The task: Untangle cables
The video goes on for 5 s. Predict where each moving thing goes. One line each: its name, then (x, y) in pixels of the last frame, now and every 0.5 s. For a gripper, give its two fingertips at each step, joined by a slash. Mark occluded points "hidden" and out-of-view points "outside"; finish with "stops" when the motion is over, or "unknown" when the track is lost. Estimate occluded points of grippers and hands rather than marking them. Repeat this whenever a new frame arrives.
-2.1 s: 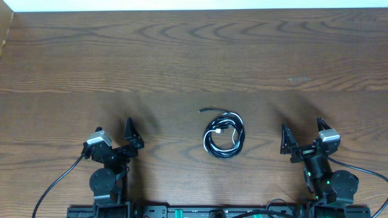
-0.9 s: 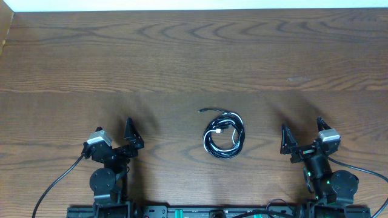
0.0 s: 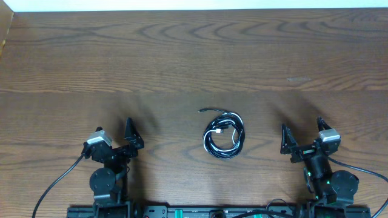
white cable: (223, 133) (223, 133) (223, 133) (223, 133) (223, 133) (223, 133) (223, 133) (223, 133) (223, 133) (215, 134) (212, 121)
long black cable: (224, 136) (224, 136) (224, 136) (224, 136) (224, 136) (224, 136) (224, 136) (224, 136) (223, 136) (215, 137) (213, 123)
short black cable: (222, 132) (222, 132) (222, 132) (222, 132) (222, 132) (222, 132) (222, 132) (222, 132) (222, 132) (214, 134) (210, 120)
robot's left gripper: (101, 128)/(129, 120) (116, 131)/(143, 126) (119, 105)/(148, 101) (127, 104)/(154, 99) (151, 129)/(178, 127) (157, 127)/(183, 128) (157, 127)/(183, 128) (157, 127)/(183, 128) (158, 127)/(184, 128) (158, 127)/(184, 127) (163, 127)/(179, 128)
robot's right gripper: (285, 124)/(317, 118) (284, 123)/(316, 116) (288, 106)/(321, 96) (273, 89)/(297, 87) (240, 112)/(267, 108) (226, 116)/(252, 117) (233, 124)/(259, 133) (221, 143)/(247, 147) (222, 141)/(241, 146) (229, 143)/(229, 143) (228, 135)/(228, 135)

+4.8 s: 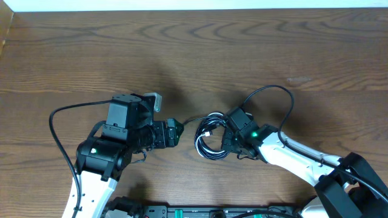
white cable: (214, 134) (210, 105) (212, 102) (218, 98) (224, 97) (235, 95) (254, 100) (256, 101) (246, 108) (232, 120) (218, 132)
long black cable: (214, 137) (211, 106) (213, 104) (220, 101) (226, 99) (238, 97) (251, 101) (253, 101) (246, 111) (234, 130) (222, 148)
short black cable: (212, 134) (208, 104) (210, 102) (218, 99) (225, 97) (236, 96) (251, 97) (254, 98) (246, 106) (233, 119) (220, 133)
robot's left gripper: (160, 127)/(182, 127) (176, 124)/(185, 125) (196, 115)/(215, 120) (196, 111)/(212, 115) (207, 103)/(208, 103) (211, 105)/(212, 105) (203, 106)/(204, 106) (198, 104)/(199, 104) (197, 108)/(198, 108) (206, 102)/(207, 103) (182, 107)/(203, 113)
robot's right gripper: (228, 142)/(228, 142) (227, 107)/(227, 107) (229, 107)/(229, 107) (235, 103)/(235, 103) (241, 104)/(241, 104) (258, 102)/(258, 102) (281, 102)/(281, 102) (297, 100)/(297, 100) (269, 84)/(301, 90) (252, 100)/(281, 104) (234, 111)/(260, 112)

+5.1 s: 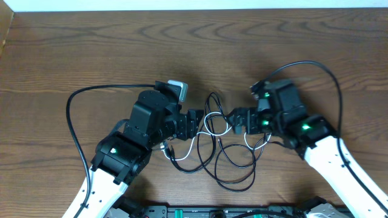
white cable: (215, 134) (215, 134) (216, 134) (218, 131) (215, 130) (215, 130) (221, 116) (261, 79) (291, 88) (282, 85) (278, 86)
long black cable: (219, 151) (219, 151) (220, 151) (220, 150) (220, 149) (218, 148) (218, 144) (230, 137) (259, 133) stops
short black cable: (217, 136) (217, 136) (219, 134) (222, 129) (222, 126) (221, 125) (218, 123) (229, 115) (259, 110) stops
robot's left gripper: (182, 106)/(202, 112) (168, 100)/(189, 103) (167, 101)/(189, 105) (167, 104)/(188, 107) (167, 104)/(188, 107) (167, 104)/(188, 108) (167, 105)/(188, 108) (168, 106)/(190, 109) (202, 99)/(223, 109) (227, 119)/(244, 133) (231, 118)/(246, 134)
robot's right gripper: (228, 117)/(254, 115) (219, 129)/(244, 131) (207, 127)/(224, 134) (213, 127)/(231, 133) (219, 123)/(225, 125) (219, 126)/(219, 126) (223, 76)/(223, 76) (289, 43)/(289, 43) (303, 42)/(303, 42) (289, 50)/(289, 50) (284, 54)/(284, 54)

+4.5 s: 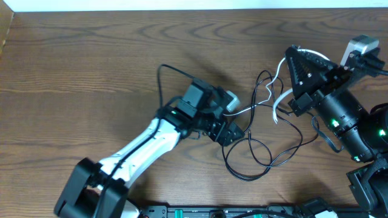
white cable: (282, 85) (278, 86) (273, 87) (272, 88) (271, 89) (277, 89) (288, 89) (285, 98) (288, 113) (285, 122) (285, 129)
long black cable: (259, 133) (259, 134) (258, 134) (258, 134) (258, 134) (255, 133) (247, 132) (199, 117) (180, 117) (174, 124) (171, 127)
short black cable: (259, 110) (259, 110) (259, 110) (259, 110) (259, 110) (256, 111) (248, 114) (201, 122) (173, 128) (161, 134) (156, 137)
robot's left gripper: (228, 120)/(244, 135) (231, 116)/(246, 133) (228, 113)/(243, 127) (240, 123)/(253, 137) (240, 128)/(251, 140) (243, 134)/(244, 135) (205, 115)/(206, 115) (121, 96)/(122, 96) (86, 108)/(87, 107) (68, 122)/(69, 121) (51, 129)/(52, 127)
robot's right gripper: (289, 51)/(289, 51) (283, 54)/(283, 54) (274, 60)/(274, 60) (273, 62)/(273, 62) (272, 63)/(272, 63) (278, 61)/(278, 61) (372, 52)/(372, 52) outside outside outside outside

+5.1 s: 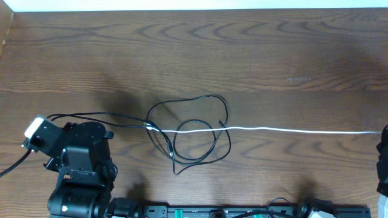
white cable: (285, 130) (279, 114) (272, 98) (286, 106) (301, 132) (327, 119) (367, 77) (379, 85) (381, 97) (382, 98) (384, 100)
long black cable: (171, 127) (179, 126) (186, 126) (189, 124) stops
short black cable: (155, 137) (169, 136) (183, 134) (191, 131) (196, 126) (199, 122) stops
robot's left gripper: (50, 129)/(51, 128) (100, 90)/(102, 89) (142, 83)/(143, 83) (129, 91)/(130, 90) (127, 90)/(128, 90) (127, 91)/(128, 91) stops
robot's right gripper: outside (377, 46)/(377, 46) (317, 43)/(317, 43) outside outside outside outside outside outside outside outside

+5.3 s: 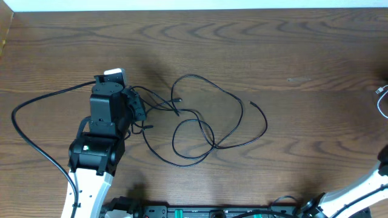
long black cable: (189, 122) (189, 122) (189, 122) (189, 122) (189, 122) (189, 122) (188, 123) (186, 124) (184, 124) (186, 116) (209, 77)
short black cable: (198, 119) (198, 119) (198, 119) (198, 119) (198, 119) (197, 123) (196, 129) (195, 132) (194, 133) stops
robot's left gripper: (130, 93)/(131, 93) (131, 93)/(132, 93) (131, 93)/(132, 93) (131, 93)/(132, 93) (131, 93)/(132, 93) (130, 93)/(133, 93) (121, 95)/(142, 91) (122, 96)/(144, 92) (123, 100)/(145, 96) stops
robot's right gripper: (382, 74)/outside (365, 76)/(374, 81) (372, 97)/(379, 101) outside outside (334, 74)/(349, 92) (266, 82)/(287, 84) (233, 100)/(253, 92) (221, 116)/(240, 105) (221, 108)/(221, 108) (250, 17)/(250, 17)

